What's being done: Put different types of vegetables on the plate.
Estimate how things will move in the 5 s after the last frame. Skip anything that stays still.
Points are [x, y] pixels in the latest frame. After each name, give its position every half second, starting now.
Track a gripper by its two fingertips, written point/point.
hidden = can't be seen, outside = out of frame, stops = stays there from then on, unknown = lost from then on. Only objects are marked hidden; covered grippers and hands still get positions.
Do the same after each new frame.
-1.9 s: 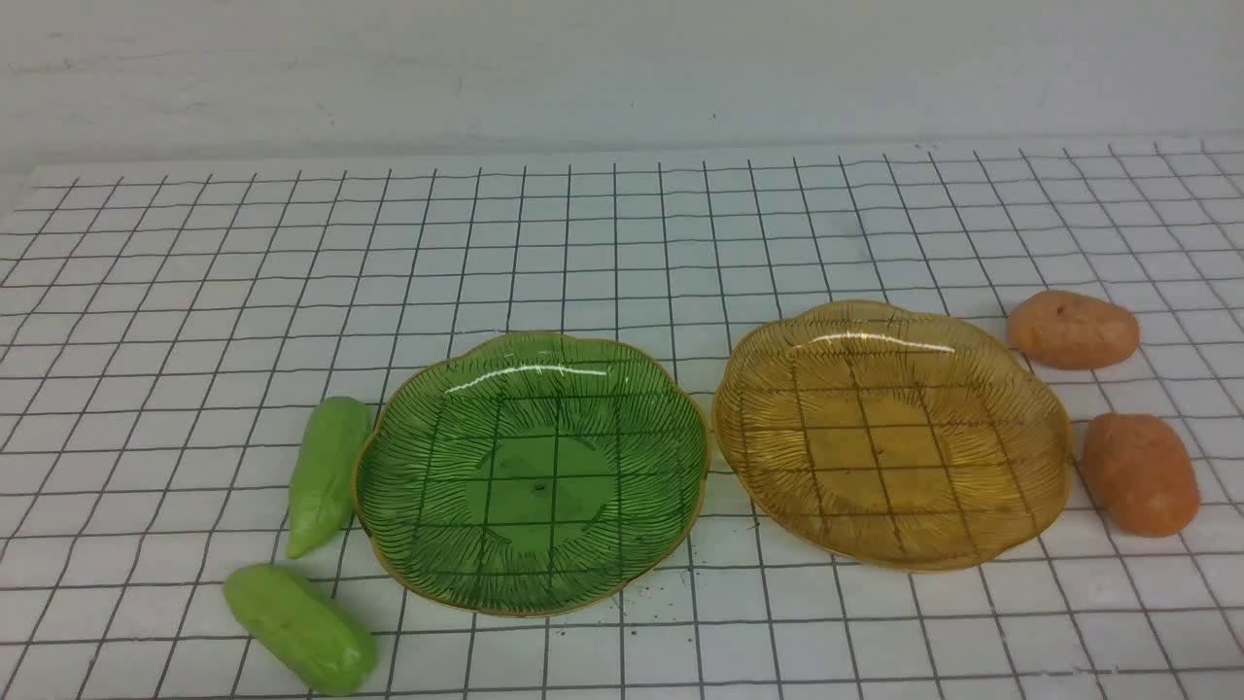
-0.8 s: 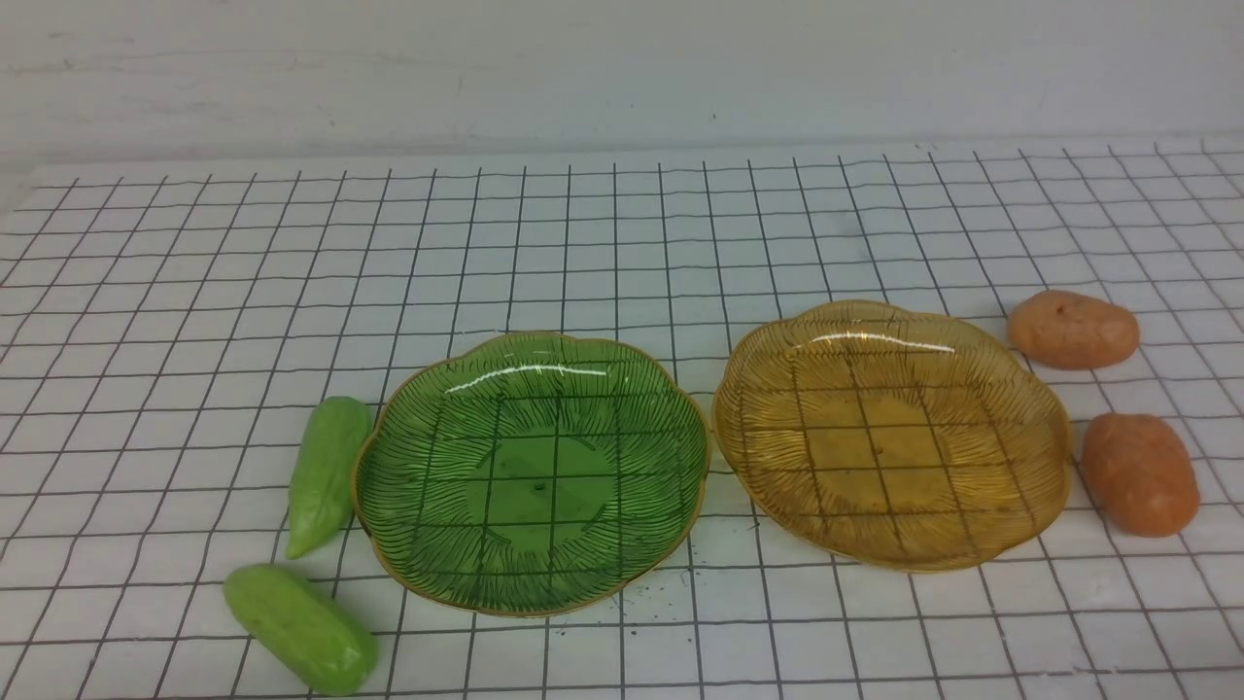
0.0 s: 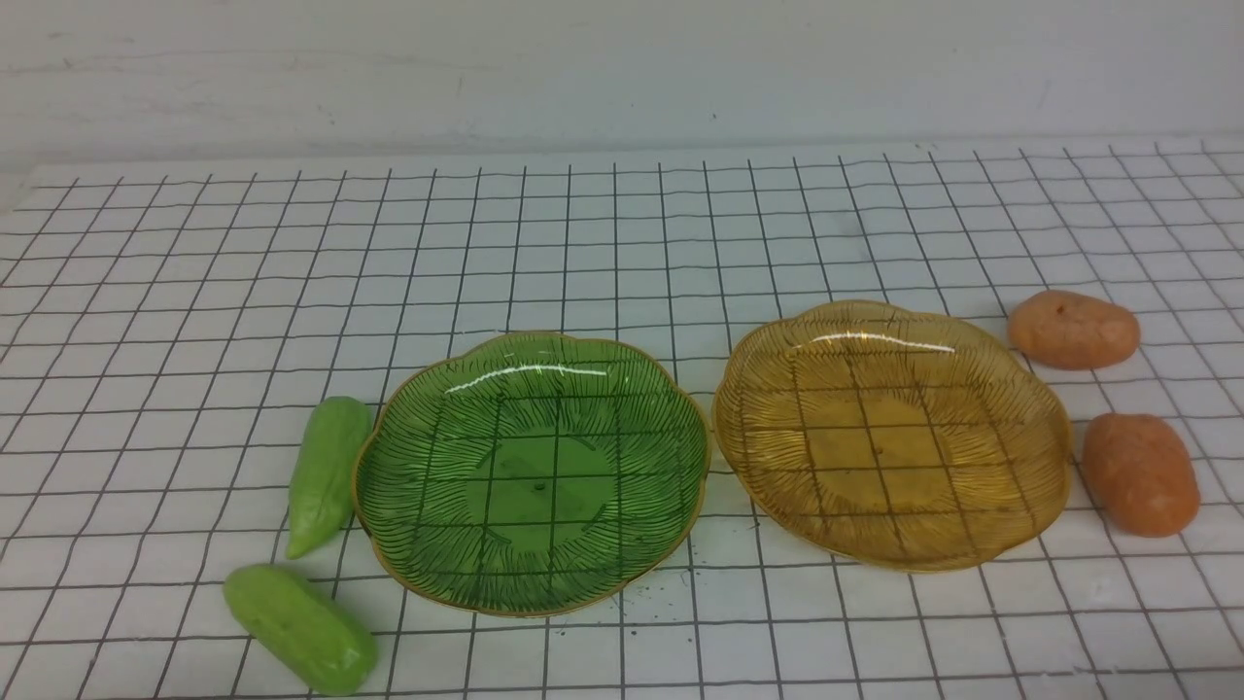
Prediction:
green cucumber: [299, 628] [299, 628] [299, 628] [299, 628] [287, 631] [251, 642] [326, 565] [469, 468] [541, 469] [542, 469] [531, 473]
green cucumber: [327, 474] [327, 474] [327, 474] [327, 474] [327, 474] [327, 474] [327, 474] [327, 474] [327, 474] [327, 474] [376, 422]
robot's left gripper: outside [213, 690]/[213, 690] [310, 689]/[310, 689] [271, 644]/[301, 638] [220, 629]/[299, 601] [249, 644]/[324, 609] [250, 443]/[316, 430] [451, 435]/[523, 437] [284, 346]/[384, 341] [312, 427]/[381, 416] [314, 362]/[363, 353]
robot's right gripper: outside outside outside [1235, 626]/[1235, 626] [1235, 625]/[1235, 625] [1230, 609]/[1230, 609] [1229, 611]/[1229, 611] outside outside outside outside

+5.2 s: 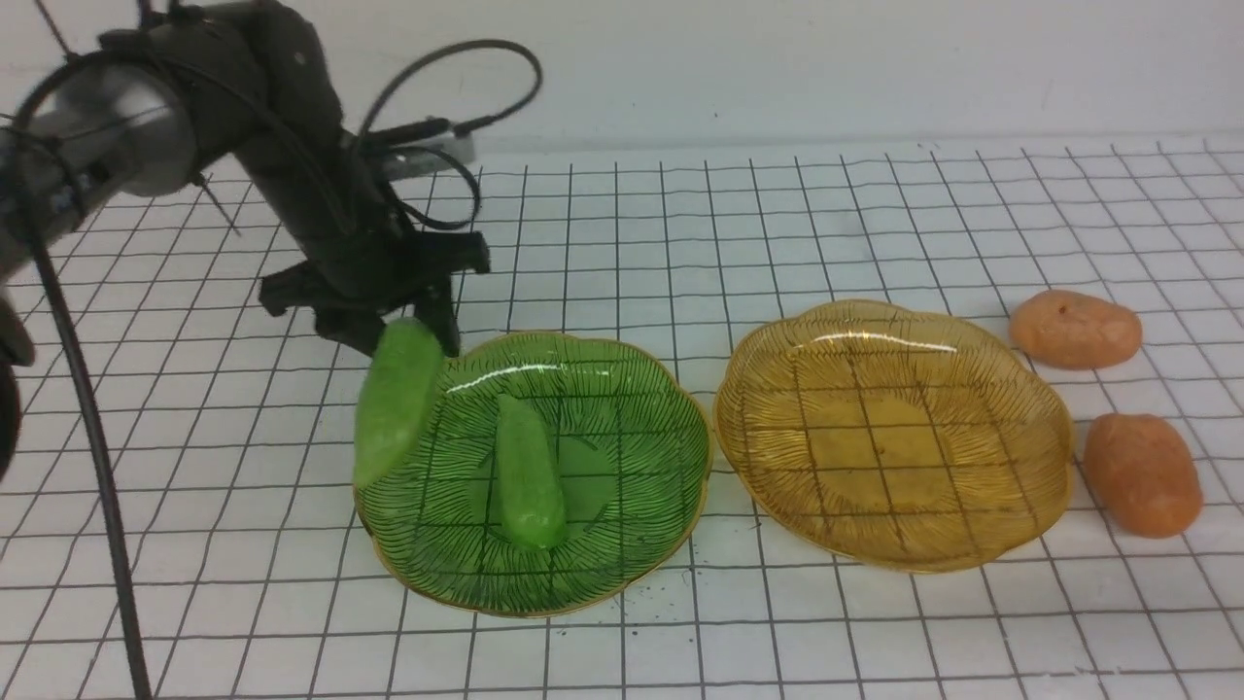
green cucumber: [396, 401] [466, 473] [472, 479] stops
brown potato: [1139, 474] [1139, 474] [1139, 474] [1141, 474] [1146, 471] [1152, 375] [1058, 360] [896, 439] [912, 447] [928, 443] [932, 444]
brown potato: [1073, 331] [1073, 331] [1073, 331] [1073, 331] [1073, 331] [1073, 331] [1073, 331] [1073, 331] [1073, 331] [1079, 319] [1091, 310]
robot's left gripper: [403, 359]/[452, 350] [454, 413]/[516, 416] [451, 353]/[528, 362] [460, 338]/[522, 345] [461, 338]/[521, 345] [444, 242]/[493, 250] [459, 216]/[460, 217] [459, 218]/[459, 218] [463, 237]/[463, 237] stops
robot's right gripper: outside outside outside [1138, 427]/[1200, 422] [1097, 507]/[1192, 491] [1175, 418]/outside [923, 380]/[995, 383] [885, 386]/[977, 382] [1053, 293]/[1141, 263] [1044, 333]/[1101, 285] [1054, 326]/[1104, 278]

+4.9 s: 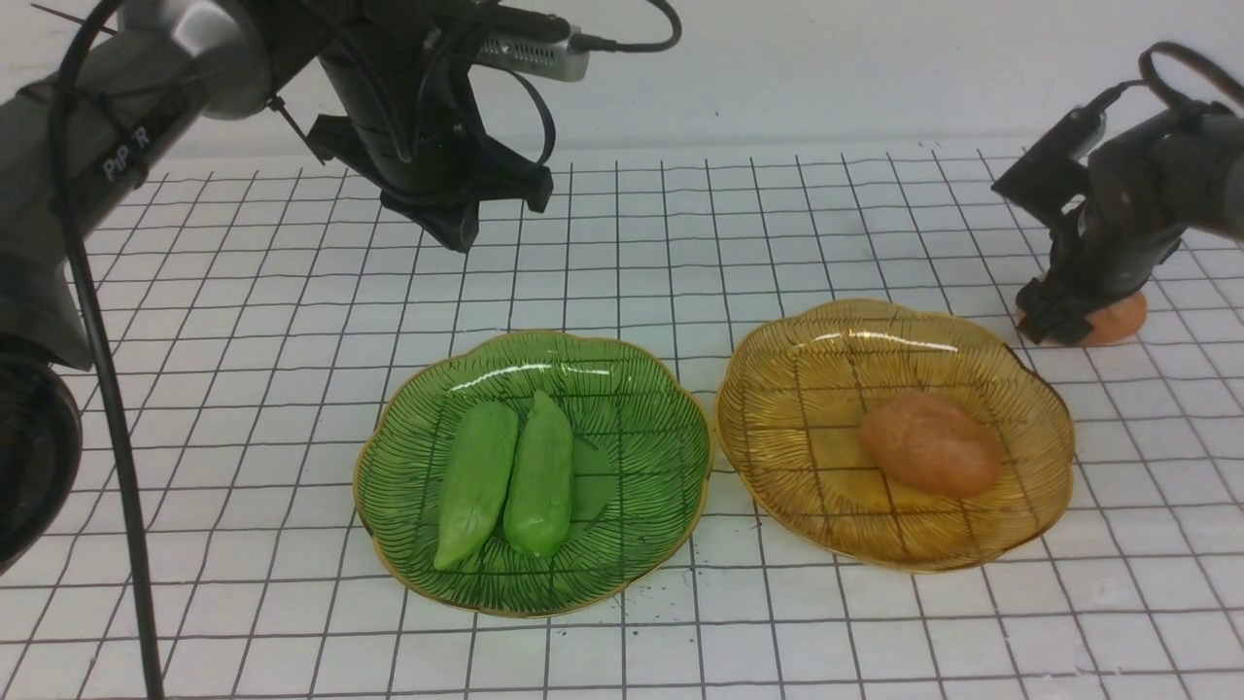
brown potato: [1083, 311] [1125, 303] [910, 274] [837, 379] [819, 413] [811, 415] [801, 411] [789, 408] stops
robot's left gripper: [463, 239]/[463, 239] [463, 240]/[463, 240] [464, 241]/[464, 241] [464, 241]/[464, 241] [464, 242]/[464, 242] [470, 243]/[470, 243] [470, 243]/[470, 243] [471, 244]/[471, 244] [472, 244]/[472, 244] [452, 107]/[452, 107] [269, 247]/[269, 247]
robot's right gripper: [1053, 328]/[1103, 278] [1080, 262]/[1152, 229] [858, 286]/[924, 283] [785, 373]/[872, 350] [945, 303]/[1026, 282] outside outside outside outside outside outside

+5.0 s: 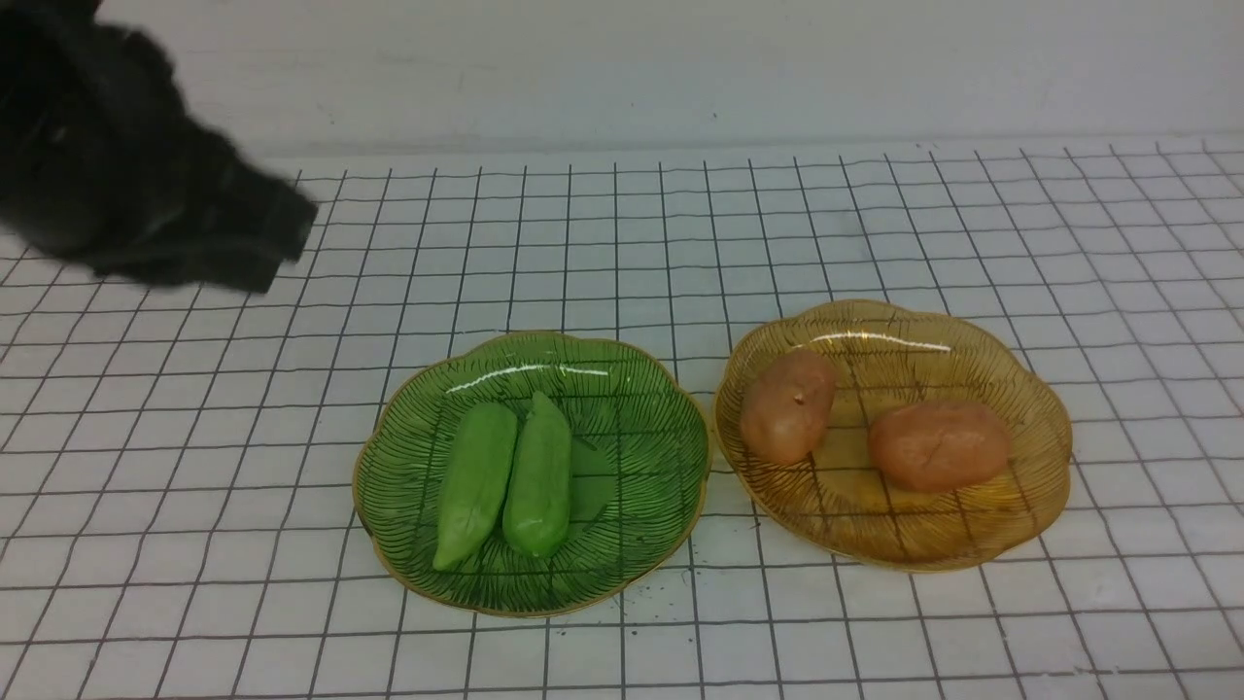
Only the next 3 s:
robot's left gripper: [269, 247]/[269, 247] [103, 468]/[103, 468] [59, 476]/[59, 476] [127, 626]/[127, 626] outside stops

